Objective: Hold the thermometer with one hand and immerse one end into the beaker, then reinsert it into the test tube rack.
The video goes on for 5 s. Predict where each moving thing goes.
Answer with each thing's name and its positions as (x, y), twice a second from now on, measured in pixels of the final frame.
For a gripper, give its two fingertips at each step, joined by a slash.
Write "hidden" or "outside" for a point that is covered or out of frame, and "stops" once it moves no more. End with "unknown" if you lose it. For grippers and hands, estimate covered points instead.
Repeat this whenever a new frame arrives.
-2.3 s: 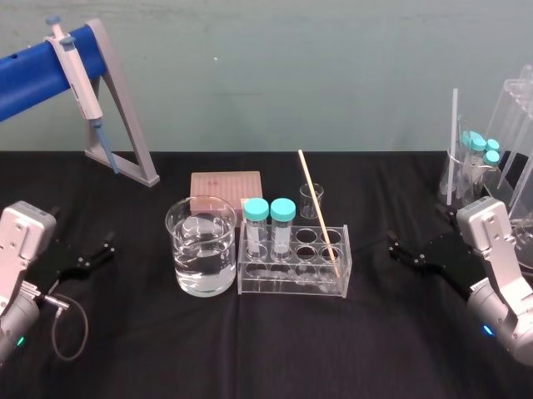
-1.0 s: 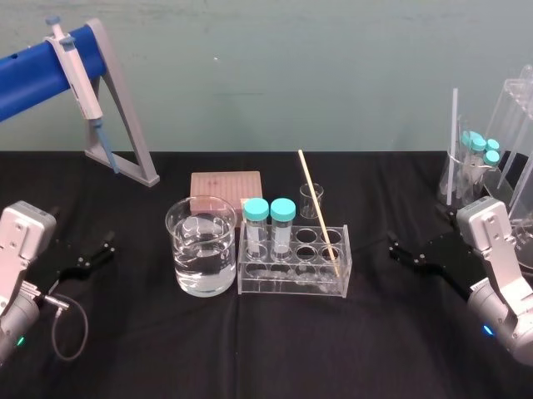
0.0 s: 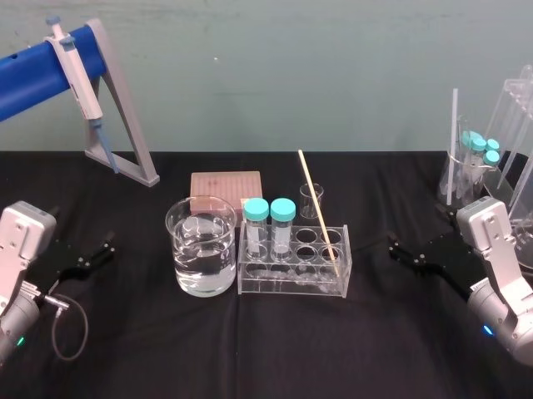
robot's right gripper: (388, 231)/(432, 207) (385, 215)/(432, 188) (362, 195)/(402, 173) (343, 189)/(374, 178) (314, 191)/(347, 176) (295, 192)/(330, 176) (304, 182)/(340, 167) (299, 184)/(335, 170) (293, 188)/(329, 173) (289, 186)/(318, 174) (298, 183)/(310, 178)

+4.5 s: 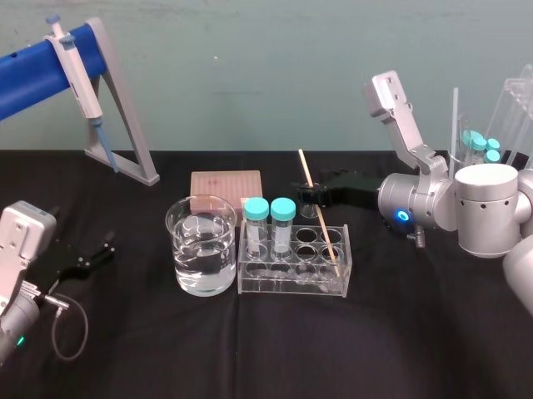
thin wooden stick (thermometer): (319, 214) (321, 212) (325, 210) (329, 201) (340, 172) (323, 138) (266, 129) (214, 142) (197, 165) (196, 183) (199, 197)
robot's right gripper: (289, 186)/(318, 174) (298, 183)/(310, 178) (306, 182)/(308, 181) (310, 177)/(313, 176) (322, 141)/(325, 140) (315, 99)/(319, 97) (238, 98)/(241, 95) (190, 111)/(193, 109) (174, 139)/(177, 137) (177, 154)/(179, 152) (180, 167)/(183, 165)

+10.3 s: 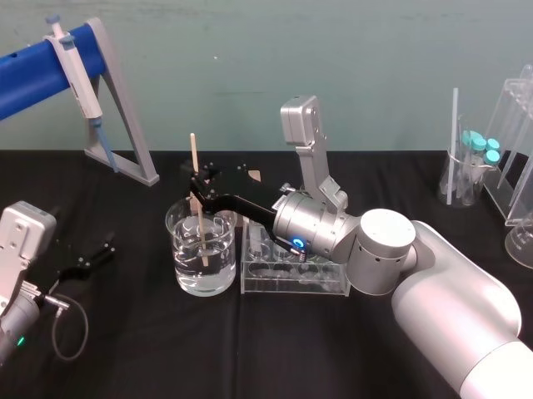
thin wooden stick (thermometer): (199, 199) (199, 199) (199, 199) (199, 199) (199, 199) (199, 199) (196, 198) (197, 183) (208, 151) (261, 95) (355, 107)
robot's right gripper: (180, 167)/(183, 165) (180, 167)/(183, 165) (180, 167)/(183, 165) (180, 167)/(183, 165) (180, 167)/(183, 165) (180, 167)/(183, 165) (180, 167)/(183, 165) (174, 156)/(177, 154) (182, 119)/(185, 117) (244, 49)/(248, 47) (350, 69)/(354, 68)

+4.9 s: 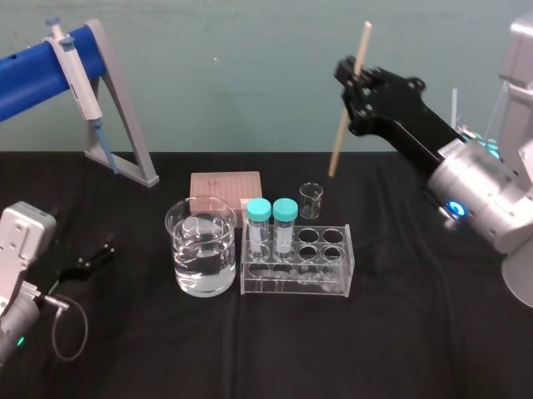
thin wooden stick (thermometer): (350, 99) (369, 138) (360, 162) (354, 171) (346, 171) (342, 180) (341, 192) (340, 199) (336, 201) (331, 203) (332, 205)
robot's right gripper: (338, 62)/(342, 61) (361, 106)/(364, 105) (352, 131)/(355, 130) (344, 137)/(347, 136) (332, 141)/(335, 139) (330, 148)/(333, 147) (329, 165)/(332, 163) (329, 170)/(332, 169) (327, 171)/(331, 169) (321, 172)/(340, 164) (317, 177)/(353, 163)

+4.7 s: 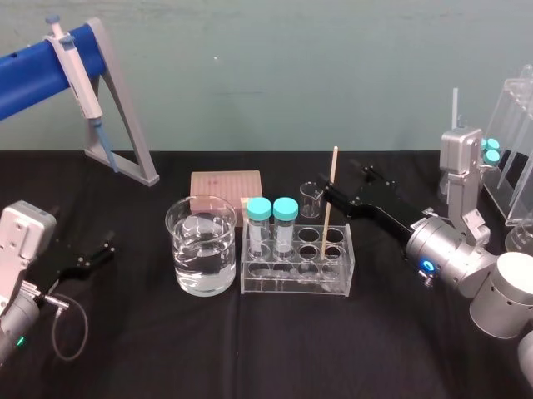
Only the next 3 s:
thin wooden stick (thermometer): (329, 204) (334, 207) (339, 210) (344, 213) stops
robot's right gripper: (318, 174)/(344, 163) (318, 179)/(355, 165) (319, 185)/(355, 172) (324, 176)/(362, 162) (373, 188)/(419, 180) (376, 219)/(420, 217) (376, 219)/(420, 216)

